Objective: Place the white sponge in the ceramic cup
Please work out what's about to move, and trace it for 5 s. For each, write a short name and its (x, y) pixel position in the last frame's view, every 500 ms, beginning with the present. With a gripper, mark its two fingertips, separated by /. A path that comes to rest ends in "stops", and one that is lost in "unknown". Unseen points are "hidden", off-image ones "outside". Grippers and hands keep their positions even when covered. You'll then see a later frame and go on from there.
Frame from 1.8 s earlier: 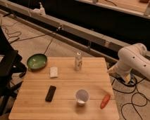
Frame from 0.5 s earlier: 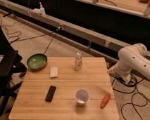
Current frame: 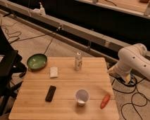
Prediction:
robot's right gripper: (126, 84)/(109, 74) (126, 84)/(109, 74) (120, 77)/(104, 69) (102, 78)/(86, 70) (85, 78)/(69, 72) (85, 78)/(69, 72) (83, 74)/(68, 67) (75, 70)/(60, 65) (67, 67)/(52, 64) (61, 68)/(46, 66) (61, 68)/(46, 65)

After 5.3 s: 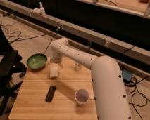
white sponge: (54, 72) (54, 72) (54, 72) (54, 73) (53, 71) (53, 69) (58, 65) (65, 63) (69, 65) (70, 69) (71, 72)
robot's right gripper: (62, 69)/(48, 66) (63, 73)/(49, 70) (62, 74)/(48, 72) (58, 74)/(48, 73) (55, 73)/(52, 73) (55, 69)/(54, 69) (59, 67)/(58, 67) (68, 64)/(67, 63) (72, 67)/(71, 67) (74, 73)/(73, 72) (73, 73)/(72, 72)

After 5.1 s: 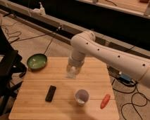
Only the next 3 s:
white sponge: (72, 73) (73, 77) (76, 85) (79, 94) (81, 99) (81, 99) (83, 98)
robot's right gripper: (73, 73)/(72, 72) (75, 76)/(74, 76) (77, 87)/(76, 86) (80, 95)/(79, 95) (87, 100)/(78, 94) (89, 102)/(75, 91) (92, 99)/(78, 89)

